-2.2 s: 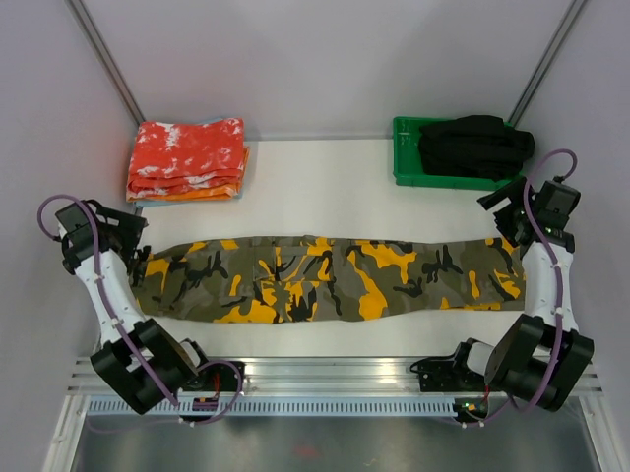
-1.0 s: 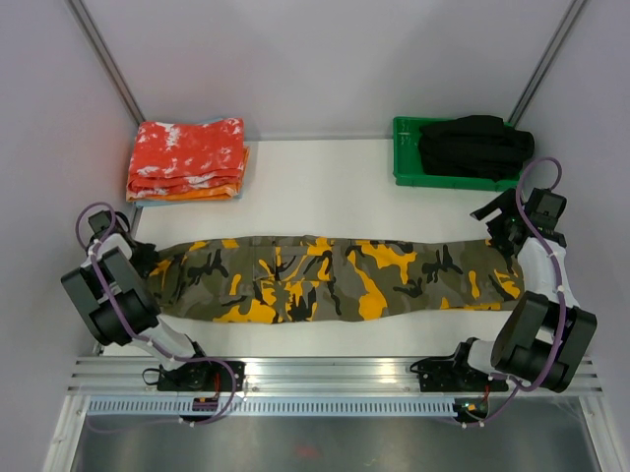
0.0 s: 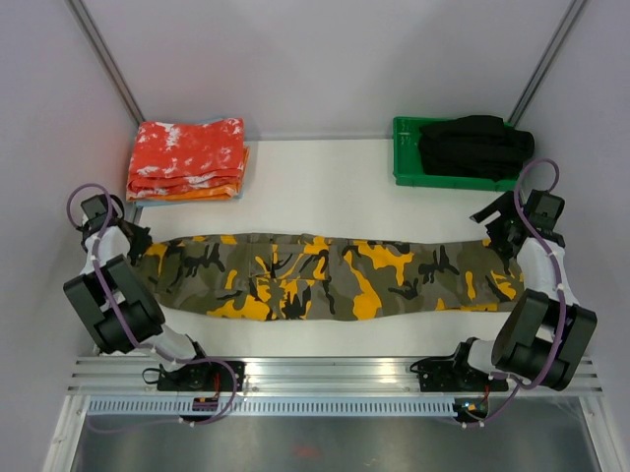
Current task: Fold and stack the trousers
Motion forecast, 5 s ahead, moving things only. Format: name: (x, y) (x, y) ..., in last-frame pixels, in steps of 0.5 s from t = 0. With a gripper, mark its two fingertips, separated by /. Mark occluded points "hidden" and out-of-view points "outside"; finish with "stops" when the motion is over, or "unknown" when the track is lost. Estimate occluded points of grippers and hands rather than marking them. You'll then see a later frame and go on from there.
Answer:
camouflage trousers: (322, 276) (322, 275) (320, 272) (320, 272) (320, 272) (320, 272) (320, 272) (320, 272) (320, 272) (317, 272) (310, 271)
robot's left gripper: (150, 243)/(150, 243) (150, 238)/(150, 238) (142, 223)/(142, 223) (153, 232)/(153, 232) (148, 245)/(160, 223) (140, 215)/(162, 188) (172, 267)/(193, 240) (180, 267)/(200, 241) (181, 267)/(201, 241) (181, 268)/(201, 241) (183, 256)/(204, 232)
robot's right gripper: (472, 217)/(490, 241) (470, 220)/(488, 244) (474, 230)/(493, 253) (485, 246)/(496, 257) (494, 253)/(494, 253) (488, 209)/(507, 232) (500, 264)/(511, 296) (499, 292)/(507, 325) (506, 293)/(515, 325) (515, 302)/(515, 302) (502, 254)/(502, 254)

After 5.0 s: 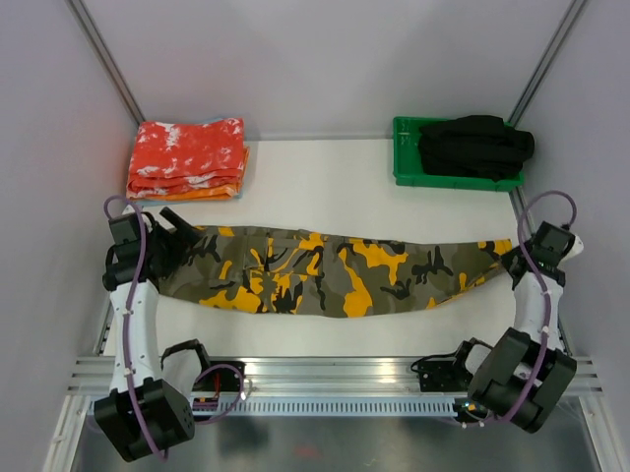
camouflage trousers: (312, 271) (287, 269) (282, 271) (276, 271) stops
robot's left gripper: (182, 258)/(203, 233) (184, 243)/(206, 220) (186, 241)/(207, 219) (186, 241)/(207, 219) (186, 241)/(207, 219) (202, 239)/(225, 220) (226, 249)/(253, 237) (225, 257)/(252, 244) (222, 257)/(250, 243) (218, 239)/(246, 223) (205, 252)/(233, 233)
robot's right gripper: (506, 260)/(506, 260) (421, 228)/(421, 228) (370, 261)/(370, 261) (349, 239)/(349, 239) (336, 285)/(343, 282) (305, 250)/(333, 238) (321, 276)/(349, 270) (318, 269)/(343, 267) (336, 262)/(336, 262) (331, 243)/(331, 243) (315, 252)/(342, 252)

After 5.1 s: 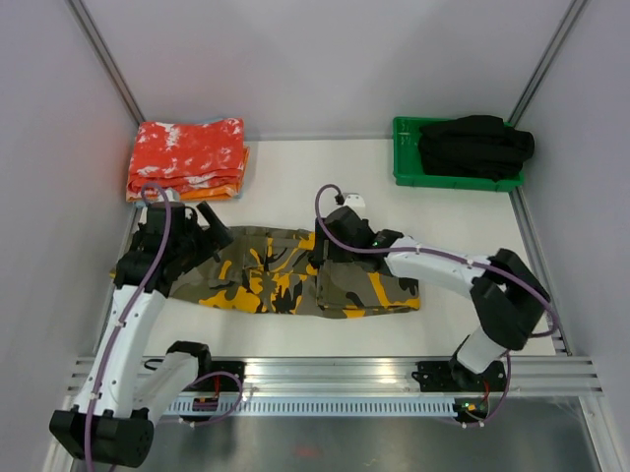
robot's left gripper: (204, 254)/(232, 234) (174, 291)/(190, 259) (137, 296)/(142, 262) (126, 291)/(129, 259) (130, 286)/(136, 258) (134, 290)/(140, 267) (137, 278)/(138, 277) (132, 238)/(132, 238) (142, 235)/(142, 235) (113, 284)/(128, 252) (122, 258)/(138, 227)
robot's right gripper: (316, 249)/(344, 249) (338, 236)/(367, 238) (343, 250)/(372, 250) (379, 250)/(407, 258) (377, 242)/(405, 251) (381, 239)/(409, 249) (378, 241)/(405, 250) (359, 248)/(382, 253) (345, 251)/(370, 253) (322, 268)/(349, 262) (318, 274)/(340, 269)

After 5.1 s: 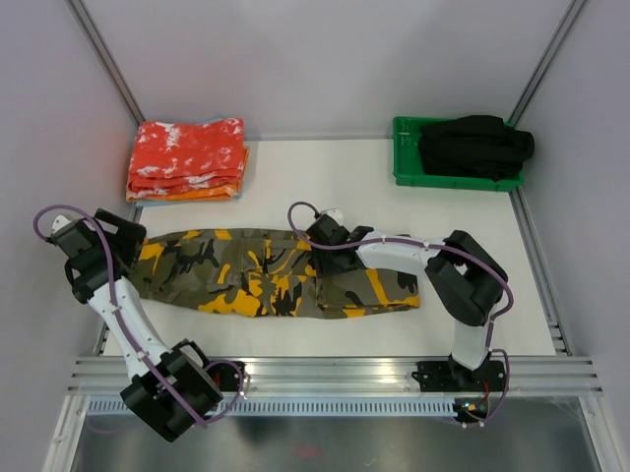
robot's left gripper: (124, 257)/(140, 226) (126, 258)/(141, 227) (128, 257)/(143, 226) (128, 257)/(143, 227) (129, 256)/(144, 226) (130, 256)/(145, 226) (131, 255)/(146, 225) (132, 254)/(148, 224) (134, 253)/(150, 224) (153, 244)/(171, 217) (166, 237)/(186, 214)
robot's right gripper: (321, 273)/(338, 268) (314, 271)/(337, 266) (311, 275)/(329, 270) (323, 271)/(323, 271) (325, 273)/(326, 273) (320, 267)/(320, 267) (296, 254)/(296, 254) (287, 268)/(287, 268) (269, 266)/(297, 259) (374, 232)/(404, 239) (380, 268)/(404, 275)

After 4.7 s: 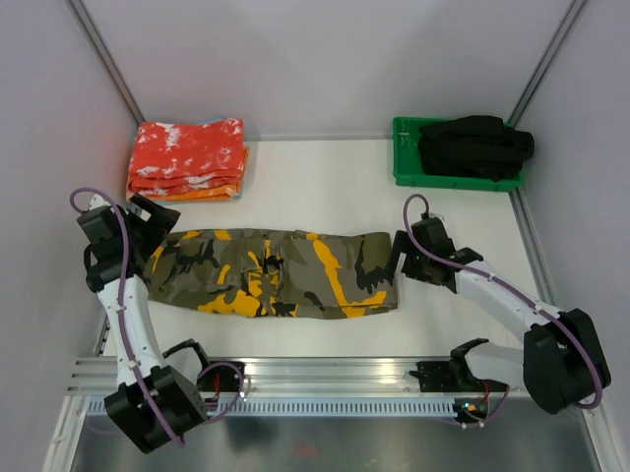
camouflage trousers: (267, 273) (267, 273) (286, 269) (318, 263) (293, 263) (265, 267) (251, 267) (242, 268) (237, 268) (237, 268) (246, 266)
robot's left gripper: (158, 238)/(178, 213) (166, 238)/(187, 214) (179, 233)/(201, 211) (201, 227)/(227, 210) (162, 229)/(190, 205) (127, 281)/(137, 246) (128, 282)/(136, 246) (127, 289)/(135, 253) (152, 242)/(172, 217) (157, 236)/(182, 216) (160, 238)/(185, 218)
robot's right gripper: (387, 266)/(416, 274) (382, 268)/(396, 273) (404, 262)/(404, 262) (461, 235)/(461, 235) (347, 214)/(347, 214) (229, 240)/(229, 240) (202, 262)/(202, 262) (178, 262)/(190, 260) (251, 199)/(279, 198) (298, 256)/(325, 258) (297, 261)/(301, 261)

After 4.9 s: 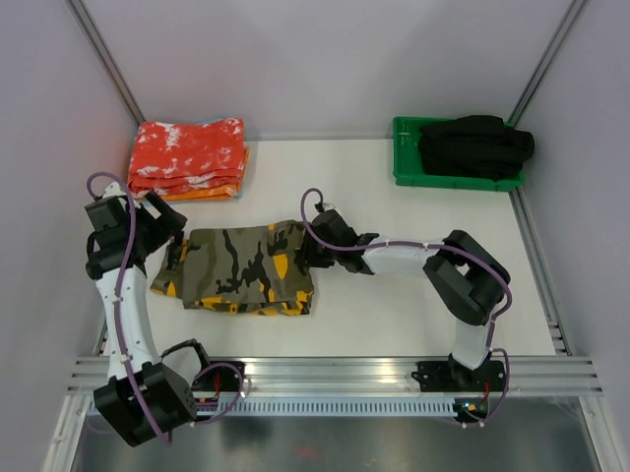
camouflage trousers: (237, 268) (291, 255) (325, 248) (325, 249) (320, 244) (313, 239) (312, 246) stops
robot's left gripper: (160, 238)/(184, 218) (197, 238)/(224, 226) (256, 252)/(282, 247) (269, 244)/(287, 240) (282, 232)/(282, 232) (255, 211)/(255, 211) (249, 234)/(257, 232) (235, 222)/(262, 214) (236, 231)/(265, 228) (232, 233)/(262, 227) (238, 238)/(264, 231)
robot's right gripper: (295, 261)/(303, 261) (362, 237)/(362, 237) (380, 241)/(385, 242) (378, 238)/(399, 241) (381, 240)/(406, 244) (379, 234)/(406, 239) (377, 244)/(391, 246) (370, 268)/(392, 269) (372, 220)/(402, 222) (378, 242)/(406, 249) (365, 250)/(391, 258)

